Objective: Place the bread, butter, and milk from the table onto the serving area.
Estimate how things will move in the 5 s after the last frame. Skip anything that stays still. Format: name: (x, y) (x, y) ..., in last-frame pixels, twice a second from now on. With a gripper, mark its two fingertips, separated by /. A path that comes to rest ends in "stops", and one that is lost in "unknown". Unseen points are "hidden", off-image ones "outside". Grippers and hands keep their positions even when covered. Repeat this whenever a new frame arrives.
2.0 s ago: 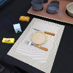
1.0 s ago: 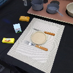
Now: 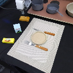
golden bread loaf: (24, 19) (24, 19) (24, 19) (24, 19) (25, 18) (26, 16) (28, 16) (30, 15) (32, 15) (34, 14) (35, 18)
gripper: (24, 12)/(27, 7) (24, 17)/(27, 12) (23, 21)/(26, 16) (23, 22)/(26, 17) (24, 21)/(25, 18) (26, 17)/(28, 14) (28, 14)/(30, 11) (30, 16)/(32, 12) (32, 14)/(34, 11) (34, 15)/(36, 11) (34, 18)/(37, 15)

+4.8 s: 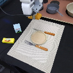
golden bread loaf: (35, 16) (36, 20) (37, 24) (38, 28) (38, 32) (39, 34) (40, 37) (41, 38) stops
gripper: (34, 17)/(37, 13) (35, 21)/(38, 17) (35, 25)/(39, 21) (36, 29)/(40, 26) (36, 33)/(40, 30) (37, 39)/(41, 35) (39, 39)/(43, 36) (38, 37)/(45, 32) (31, 33)/(39, 27) (22, 31)/(31, 26) (13, 32)/(23, 27)

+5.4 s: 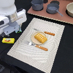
yellow butter box: (8, 41) (8, 41) (8, 41) (8, 41) (8, 41) (8, 41) (9, 41) (11, 39) (14, 37) (19, 40) (25, 45)
gripper: (9, 33)/(19, 28) (8, 36)/(14, 28) (5, 40)/(9, 31) (5, 43)/(8, 34) (5, 44)/(9, 36) (5, 44)/(9, 36) (6, 42)/(8, 38) (7, 40)/(9, 37) (10, 38)/(12, 34) (16, 40)/(17, 36) (21, 46)/(22, 42)

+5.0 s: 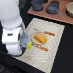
yellow butter box: (25, 45) (28, 50) (30, 53) stops
gripper: (21, 46)/(22, 42) (26, 53)/(26, 48) (28, 54)/(29, 50) (28, 55)/(30, 44) (22, 48)/(26, 37) (17, 43)/(23, 33) (14, 39)/(24, 32) (12, 34)/(22, 27) (11, 29)/(21, 24) (11, 28)/(21, 23) (11, 27)/(21, 24)

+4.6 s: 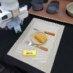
light blue milk carton: (17, 28) (17, 28) (17, 28) (18, 28) (22, 25) (27, 20) (33, 17) (38, 18) (42, 21) (46, 24) (46, 24)
gripper: (12, 28)/(21, 23) (11, 27)/(21, 24) (12, 27)/(22, 24) (13, 27)/(22, 25) (17, 26)/(22, 24) (24, 17)/(30, 15) (29, 14)/(35, 12) (35, 17)/(40, 14) (39, 20)/(44, 18) (43, 22)/(48, 20) (44, 21)/(51, 17)

